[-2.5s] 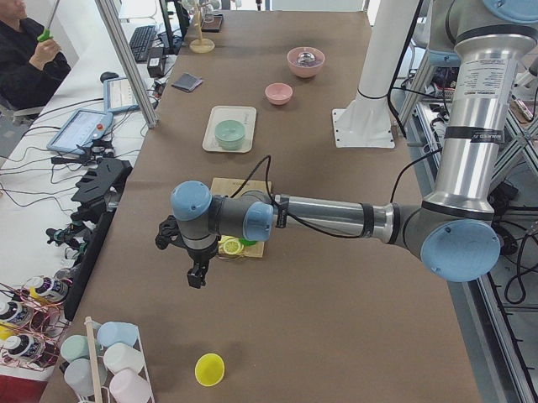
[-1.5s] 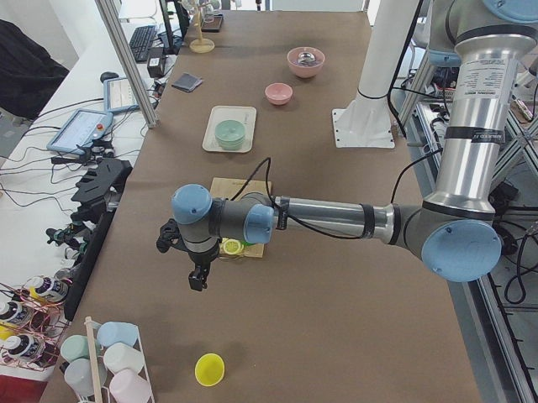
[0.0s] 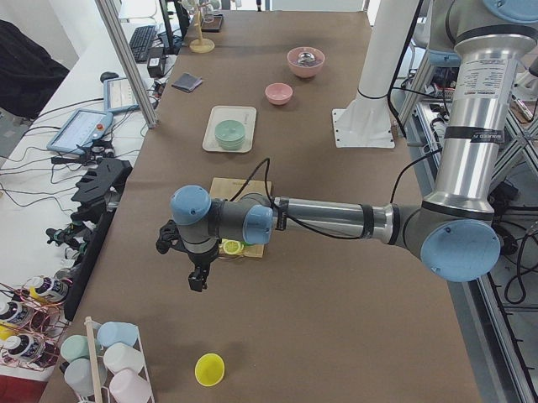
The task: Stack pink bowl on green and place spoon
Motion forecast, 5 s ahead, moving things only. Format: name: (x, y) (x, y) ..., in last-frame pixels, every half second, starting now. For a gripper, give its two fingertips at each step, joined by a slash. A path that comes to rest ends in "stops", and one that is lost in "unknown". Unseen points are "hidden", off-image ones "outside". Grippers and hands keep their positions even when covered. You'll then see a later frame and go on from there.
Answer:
robot's left gripper: (203, 287)/(215, 259) (203, 287)/(215, 259) (203, 286)/(215, 258) (202, 284)/(214, 256) (190, 253)/(206, 228) (187, 239)/(203, 216) (186, 230)/(203, 209) (191, 222)/(207, 202) (191, 218)/(207, 198) stops
robot's right gripper: (259, 10)/(260, 4) (259, 10)/(260, 4) (259, 10)/(260, 4) (259, 10)/(259, 4) (252, 9)/(251, 5) (244, 19)/(244, 15) (244, 44)/(243, 41) (251, 67)/(247, 63) (262, 80)/(257, 76) (267, 86)/(263, 82) (269, 89)/(266, 86)

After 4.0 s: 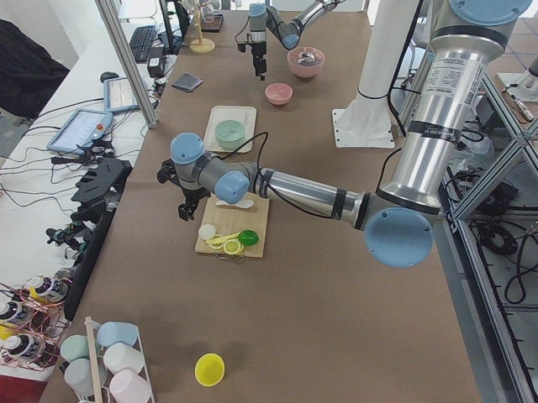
small pink bowl: (278, 93) (278, 93) (278, 93) (276, 92) (271, 88) (266, 86) (260, 84) (256, 83) (255, 82) stops
robot's left gripper: (191, 218)/(207, 198) (191, 218)/(207, 197) (191, 217)/(206, 197) (190, 217)/(206, 197) (191, 213)/(206, 193) (209, 195)/(217, 175) (218, 206)/(222, 188) (222, 210)/(227, 194) (225, 210)/(228, 198) (228, 210)/(231, 200) (229, 205)/(230, 202)
robot's right gripper: (261, 80)/(256, 76) (267, 85)/(262, 82) (269, 89)/(266, 86) (268, 87)/(268, 87) (267, 84)/(267, 84) (263, 79)/(263, 79) (257, 77)/(257, 77) (255, 76)/(255, 76) stops

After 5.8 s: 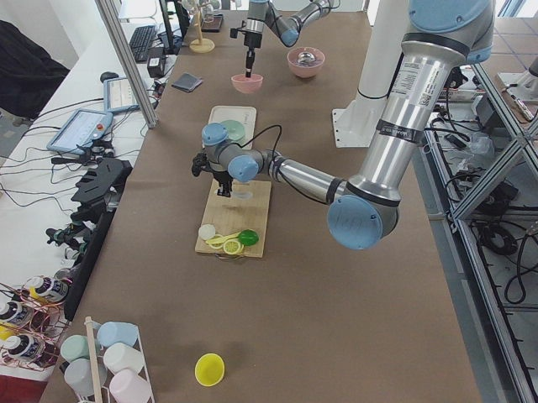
small pink bowl: (247, 83) (240, 96) (233, 108) (227, 117) (227, 120) (227, 122) (228, 123) (229, 126) stops
white spoon: (235, 195) (235, 195) (235, 196) (235, 197) (235, 198) (235, 198) (235, 198) (235, 198) (234, 196) (228, 168) (221, 139)
robot's left gripper: (228, 197)/(229, 194) (227, 197)/(228, 193) (227, 198)/(228, 195) (227, 199)/(228, 196) (228, 200)/(228, 197) (228, 201)/(229, 198) (228, 201)/(229, 198) (228, 201)/(229, 197) (228, 201)/(229, 198) (223, 186)/(224, 183) (216, 145)/(217, 141)
robot's right gripper: (245, 77)/(245, 77) (238, 89)/(238, 89) (234, 102)/(235, 102) (229, 111)/(230, 111) (229, 114)/(229, 114) (230, 116)/(230, 115) (230, 116)/(230, 116) (230, 116)/(230, 116) (230, 116)/(231, 115) (228, 113)/(233, 111) (225, 102)/(230, 102)

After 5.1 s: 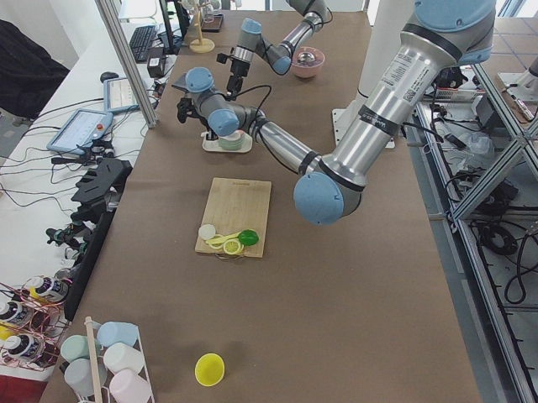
white spoon: (220, 135) (222, 122) (223, 112) (222, 120) (221, 128) hidden (221, 128) stops
robot's left gripper: (215, 140)/(216, 137) (216, 122)/(217, 118) (218, 116)/(220, 113) (217, 117)/(221, 106) (215, 122)/(223, 104) (194, 146)/(204, 129) (187, 201)/(199, 181) (194, 261)/(205, 236) (202, 280)/(210, 253) (200, 284)/(208, 256) (202, 287)/(210, 259)
robot's right gripper: (225, 100)/(230, 100) (227, 88)/(232, 88) (227, 83)/(232, 82) (227, 82)/(232, 82) (224, 76)/(229, 75) (230, 55)/(233, 49) (245, 33)/(246, 24) (258, 18)/(259, 11) (266, 17)/(267, 10) stops

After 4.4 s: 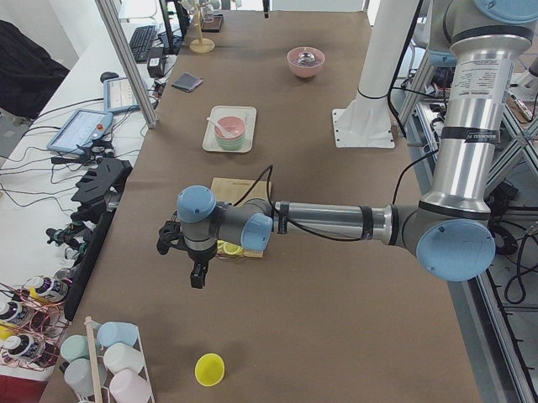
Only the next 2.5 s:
robot's left gripper: (201, 284)/(209, 256) (201, 286)/(210, 259) (209, 292)/(216, 264) (208, 303)/(213, 272) (209, 294)/(214, 263) (209, 293)/(214, 262)

